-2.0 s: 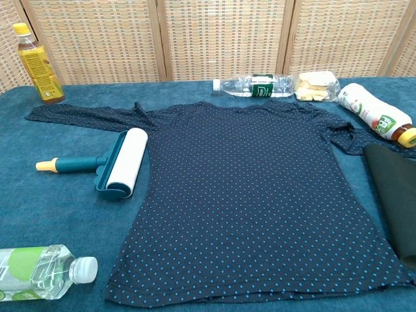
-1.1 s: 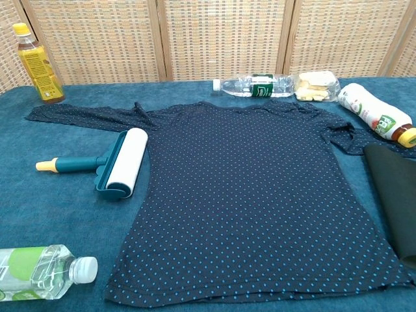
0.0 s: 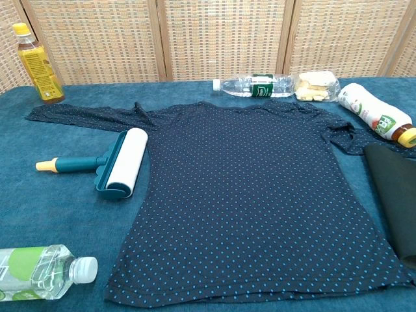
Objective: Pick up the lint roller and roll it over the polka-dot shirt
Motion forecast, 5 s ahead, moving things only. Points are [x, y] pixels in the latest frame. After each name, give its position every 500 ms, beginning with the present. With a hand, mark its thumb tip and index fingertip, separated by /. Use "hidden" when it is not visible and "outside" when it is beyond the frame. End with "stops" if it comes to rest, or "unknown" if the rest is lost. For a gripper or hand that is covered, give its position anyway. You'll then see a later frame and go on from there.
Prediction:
teal lint roller with white roll: [106, 164] [106, 164] [106, 164] [106, 164] [106, 164] [106, 164] [106, 164] [107, 157] [111, 135] [133, 129] [164, 144]
five-fingered robot hand: outside outside [8, 140]/[14, 128] [32, 152]/[40, 134] [49, 164]/[56, 144] [66, 175]/[73, 154] [76, 175]/[82, 159] [77, 168]/[82, 152] [80, 145]/[85, 129] [102, 135]/[109, 120] [133, 143]/[140, 129]

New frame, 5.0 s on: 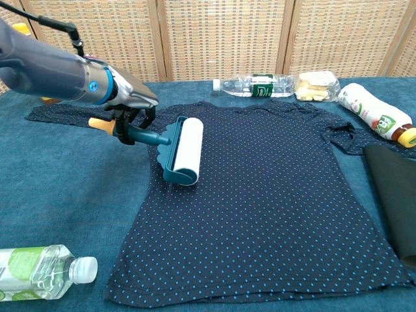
teal lint roller with white roll: [164, 144] [166, 157] [202, 163] [202, 165] [164, 160] [175, 162] [229, 168] [237, 171] [179, 144] [127, 130] [98, 143]
five-fingered robot hand: [133, 143]/[140, 129] [134, 153]/[142, 138] [167, 163]/[176, 148] [168, 166]/[176, 150] [131, 160]/[139, 144] [142, 161]/[150, 146] [195, 167]/[203, 151] [201, 170]/[210, 153] [145, 147]/[153, 130] [94, 136]/[101, 120] [58, 148]/[76, 120]

